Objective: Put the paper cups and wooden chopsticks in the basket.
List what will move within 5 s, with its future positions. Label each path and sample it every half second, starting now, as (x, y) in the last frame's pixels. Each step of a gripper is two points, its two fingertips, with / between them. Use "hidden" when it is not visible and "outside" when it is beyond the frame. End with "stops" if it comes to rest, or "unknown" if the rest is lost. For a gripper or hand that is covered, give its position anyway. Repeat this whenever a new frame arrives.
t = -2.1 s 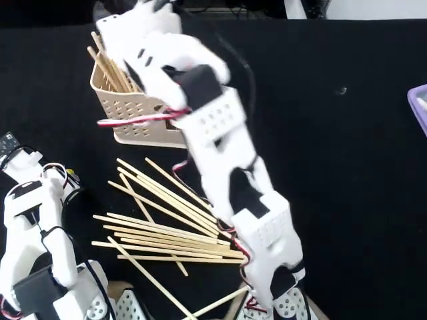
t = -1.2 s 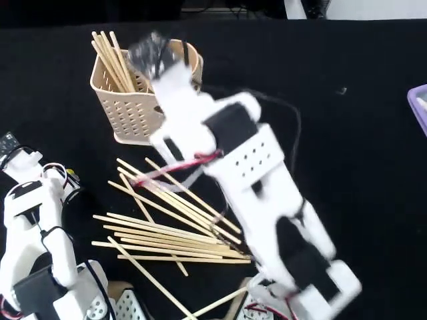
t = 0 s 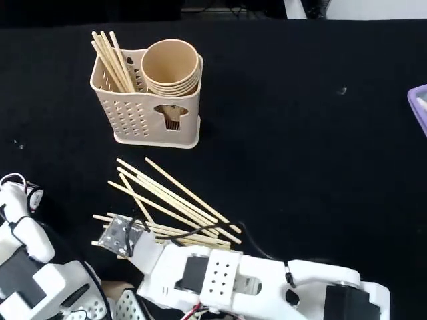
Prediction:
wooden chopstick: (162, 209) (162, 209) (168, 202) stops
wooden chopstick: (153, 225) (151, 225) (154, 222) (151, 219) (149, 219) (149, 219) (149, 219) (150, 218) (150, 218) (149, 219) (145, 223)
wooden chopstick: (168, 229) (169, 227) (180, 215) (183, 213) stops
wooden chopstick: (155, 229) (155, 229) (176, 220) (182, 219) (185, 219) (188, 220) (188, 220) (187, 219) (184, 217) (181, 215) (179, 213)
wooden chopstick: (167, 237) (167, 235) (183, 226) (188, 225) (190, 226) (192, 227) (192, 227) (192, 225) (190, 222) (188, 220) (186, 217)
wooden chopstick: (179, 244) (180, 240) (192, 228) (195, 225) (195, 225) (195, 225) (195, 225) (196, 225) (198, 225) (196, 224) (194, 224)
wooden chopstick: (183, 248) (187, 245) (193, 236) (195, 233) (195, 232) (195, 232) (195, 232) (194, 231) (191, 229) (188, 227) (184, 227)
wooden chopstick: (157, 250) (157, 250) (162, 243) (148, 236) (152, 232) (160, 229) (160, 229) (161, 224) (161, 217) stops
wooden chopstick: (183, 259) (183, 258) (190, 251) (175, 239) (181, 235) (191, 235) (191, 235) (191, 234) (191, 231) stops
wooden chopstick: (154, 280) (157, 285) (192, 273) (190, 257) (190, 250) (193, 247) (193, 247) (192, 245) (190, 241) stops
right gripper: (155, 283)/(164, 257) (160, 275)/(168, 252) (178, 256)/(186, 238) (173, 241)/(179, 228) (178, 238)/(183, 226) (185, 238)/(192, 224) (185, 244)/(194, 223) (175, 241)/(185, 221) (164, 226)/(174, 207) stops

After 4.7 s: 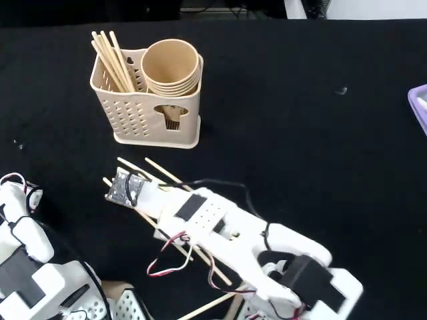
wooden chopstick: (148, 219) (143, 225) (138, 231) stops
wooden chopstick: (183, 213) (182, 211) (182, 209) (181, 208) (181, 208) (181, 208) (182, 207) (183, 206) stops
wooden chopstick: (180, 215) (178, 212) (177, 210) (176, 210) (174, 210) (172, 210) (159, 191) (137, 159) (115, 126) (111, 84) (119, 36)
wooden chopstick: (187, 219) (186, 216) (185, 214) (185, 214) (184, 214) (184, 215) (177, 204) (165, 183) (153, 163) (142, 119) (132, 60)
wooden chopstick: (195, 224) (194, 223) (194, 223) (194, 223) (193, 222) (195, 225) (187, 221) (168, 208) (150, 196) (141, 191) (137, 191)
wooden chopstick: (187, 227) (182, 227) (178, 227) (177, 226) (162, 219) (159, 218) (166, 218) (168, 216) (171, 213) stops
wooden chopstick: (161, 220) (164, 219) (166, 218) (167, 217) (165, 216) (165, 216) (162, 218) (156, 218) (150, 218) (143, 229) (135, 245)
wooden chopstick: (191, 229) (190, 228) (190, 226) (191, 228) (183, 228) (178, 227) stops
wooden chopstick: (188, 239) (188, 240) (188, 242) (186, 241) (187, 238) (187, 238) (181, 244) (172, 253) (162, 262) stops
right gripper: (167, 227)/(176, 209) (163, 224)/(172, 208) (160, 222)/(168, 207) (162, 225)/(171, 207) (163, 223)/(169, 208) (163, 222)/(168, 211) (155, 205)/(161, 195) (140, 175)/(147, 166) (125, 145)/(132, 137) (115, 93)/(124, 88) (109, 27)/(120, 25)

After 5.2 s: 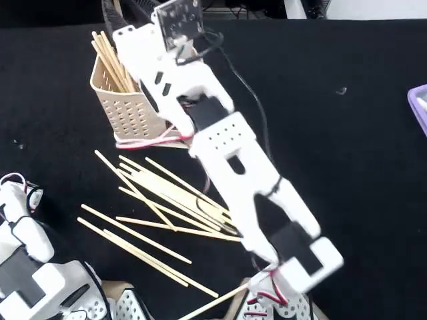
wooden chopstick: (195, 191) (195, 191) (195, 191) (195, 191) (195, 191) (195, 192) (193, 195) (178, 173) (157, 135) (137, 93) (127, 57)
wooden chopstick: (170, 185) (170, 185) (170, 185) (170, 185) (170, 185) (171, 187) (176, 193) (170, 172) (149, 128) (128, 78) (119, 44)
wooden chopstick: (192, 201) (192, 201) (192, 201) (192, 201) (192, 201) (193, 201) (201, 204) (196, 190) (195, 181) (222, 211) (232, 221)
wooden chopstick: (171, 191) (171, 191) (171, 191) (171, 191) (171, 191) (173, 191) (178, 196) (172, 179) (158, 142) (144, 105) (123, 61)
wooden chopstick: (169, 199) (169, 199) (169, 199) (169, 199) (169, 199) (168, 201) (167, 197) (161, 176) (139, 138) (113, 92) (90, 39)
wooden chopstick: (183, 203) (183, 203) (183, 203) (183, 203) (183, 203) (181, 203) (170, 204) stops
wooden chopstick: (121, 17) (124, 32) (113, 77) stops
wooden chopstick: (128, 37) (131, 52) (132, 87) stops
wooden chopstick: (135, 191) (135, 191) (135, 191) (135, 191) (135, 191) (134, 191) (130, 197) (129, 200) stops
right gripper: (107, 0)/(119, 0) (112, 24)/(131, 21) (147, 65)/(175, 51) (165, 164)/(189, 149) (167, 192)/(184, 172) (169, 203)/(181, 183) (173, 200)/(179, 189) (166, 181)/(171, 171) (149, 144)/(156, 135) (127, 104)/(136, 94) (104, 55)/(115, 45)

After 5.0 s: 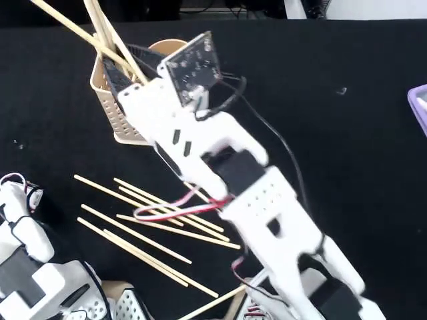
wooden chopstick: (127, 57) (107, 33) (116, 37) (122, 47) (128, 56) (133, 64) (139, 73) (143, 79) stops
wooden chopstick: (119, 44) (104, 28) (113, 25) (117, 35) (120, 43) (121, 56) (118, 78) (116, 91) (116, 92) (114, 93) (105, 117)
wooden chopstick: (123, 61) (105, 41) (107, 41) (110, 46) (113, 50) (114, 58) (113, 74) (112, 84) stops
wooden chopstick: (90, 39) (90, 25) (123, 213) (122, 215) stops
right gripper: (104, 55)/(115, 45) (76, 19)/(89, 11) (88, 11)/(101, 5) (96, 29)/(110, 24) (103, 42)/(116, 36) (110, 54)/(124, 46) (123, 77)/(136, 68) (124, 104)/(135, 94) (107, 138)/(116, 128) (103, 140)/(111, 131) (121, 138)/(130, 131)

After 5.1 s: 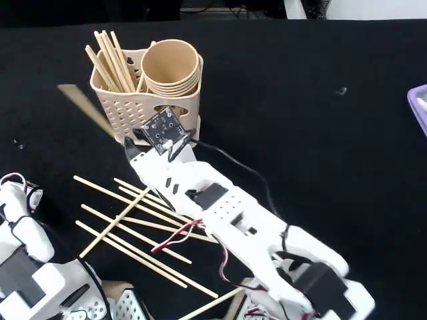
wooden chopstick: (103, 123) (88, 167) (85, 176) stops
wooden chopstick: (121, 217) (121, 217) (121, 217) (121, 216) (120, 216) (117, 209) (119, 164) (120, 145) stops
wooden chopstick: (136, 233) (136, 233) (136, 233) (136, 233) (136, 233) (137, 233) (143, 229) (145, 227) (144, 230) (142, 234) (145, 219)
wooden chopstick: (131, 255) (131, 255) (131, 255) (131, 254) (133, 249) (133, 242) (137, 237) (138, 235) (137, 237) (137, 243) (142, 243)
wooden chopstick: (160, 263) (160, 263) (160, 263) (161, 263) (163, 259) (164, 254) (165, 255) (165, 255) (165, 256) (167, 259) (168, 261)
right gripper: (125, 137)/(135, 131) (139, 202)/(146, 188) (152, 255)/(159, 236) (156, 273)/(162, 252) (158, 263)/(163, 244) (155, 251)/(159, 239) (161, 245)/(165, 234) (159, 250)/(165, 236) (153, 258)/(159, 241) (156, 249)/(160, 238) (162, 235)/(167, 225)

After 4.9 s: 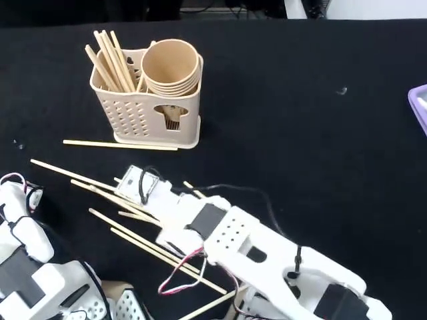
wooden chopstick: (145, 215) (143, 239) (143, 236) (142, 239) (140, 242) (140, 242) (138, 243) (136, 239) (139, 242) stops
wooden chopstick: (145, 241) (131, 248) (131, 248) (131, 249) (131, 249) (132, 247) (133, 245) stops
right gripper: (164, 231)/(168, 221) (155, 255)/(161, 237) (148, 248)/(155, 232) (147, 259)/(154, 241) (147, 268)/(153, 248) (146, 261)/(152, 246) (148, 254)/(152, 243) (150, 252)/(155, 242) (148, 261)/(154, 245) (144, 265)/(150, 247) (143, 258)/(149, 244)

